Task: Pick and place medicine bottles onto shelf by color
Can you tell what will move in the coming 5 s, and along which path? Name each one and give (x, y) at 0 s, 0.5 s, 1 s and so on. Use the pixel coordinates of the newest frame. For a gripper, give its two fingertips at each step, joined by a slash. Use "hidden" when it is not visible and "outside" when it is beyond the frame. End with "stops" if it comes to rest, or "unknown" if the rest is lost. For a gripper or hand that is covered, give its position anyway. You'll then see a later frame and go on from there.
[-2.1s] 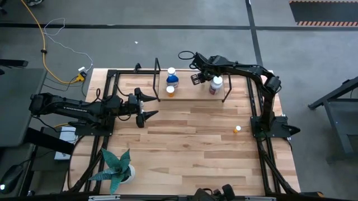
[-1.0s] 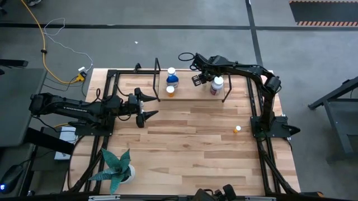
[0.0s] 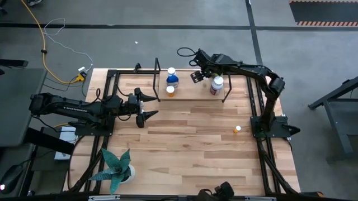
robot's right gripper: (199, 77)/(206, 74) (189, 89)/(194, 83) (192, 113)/(194, 104) (195, 113)/(197, 104) (195, 112)/(197, 103) (195, 113)/(198, 104) (195, 113)/(198, 104) (195, 113)/(198, 104) (195, 113)/(198, 105) (195, 113)/(198, 105) (213, 118)/(219, 112)

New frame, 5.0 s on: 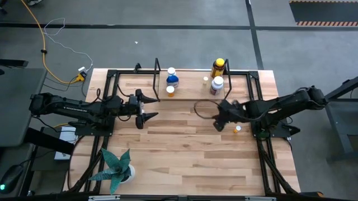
robot's right gripper: (213, 118)/(219, 112) (230, 128)/(238, 124) (231, 130)/(239, 126) (233, 130)/(238, 127) (229, 130)/(232, 128) (202, 111)/(204, 108) (198, 90)/(200, 87) (200, 87)/(203, 85) stops

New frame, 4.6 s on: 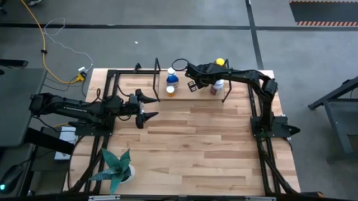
robot's right gripper: (200, 84)/(204, 83) (198, 86)/(202, 84) (198, 87)/(201, 85) (197, 87)/(199, 84) (197, 89)/(199, 86) (200, 90)/(201, 88) (199, 90)/(201, 87) (198, 88)/(201, 81) (186, 94)/(188, 86) (186, 114)/(188, 104) (187, 115)/(188, 106)

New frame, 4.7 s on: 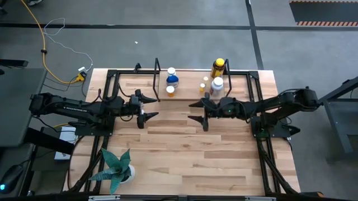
robot's left gripper: (157, 101)/(159, 113) (157, 102)/(159, 113) (151, 100)/(156, 109) (141, 103)/(148, 110) (138, 109)/(146, 115) (141, 109)/(148, 115) (141, 110)/(147, 114) (142, 110)/(146, 113) (144, 110)/(147, 112) (148, 113)/(151, 115) (166, 111)/(168, 114)

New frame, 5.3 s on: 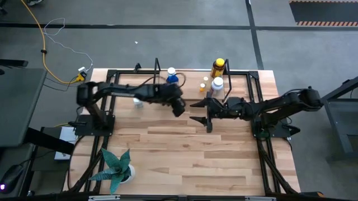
robot's left gripper: (178, 99)/(180, 103) (192, 89)/(194, 93) (195, 87)/(197, 90) (197, 86)/(199, 89) (198, 87)/(199, 90) (199, 87)/(200, 91) (196, 86)/(199, 92) (183, 81)/(186, 87) (162, 85)/(165, 92) (141, 89)/(145, 96) (137, 94)/(140, 99)

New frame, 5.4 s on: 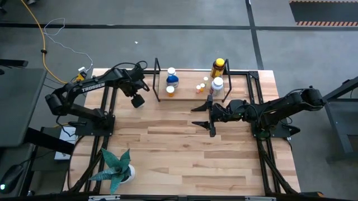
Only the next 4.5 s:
white bottle with light blue label: (138, 102) (138, 102) (138, 102) (142, 104) (147, 109) (153, 114) (172, 103) (185, 91) stops
robot's left gripper: (134, 94)/(139, 100) (134, 94)/(139, 102) (132, 96)/(136, 104) (135, 95)/(138, 103) (136, 99)/(137, 103) (144, 111)/(145, 115) (172, 99)/(172, 105) (184, 87)/(184, 92) (185, 86)/(185, 92) (182, 83)/(183, 92)

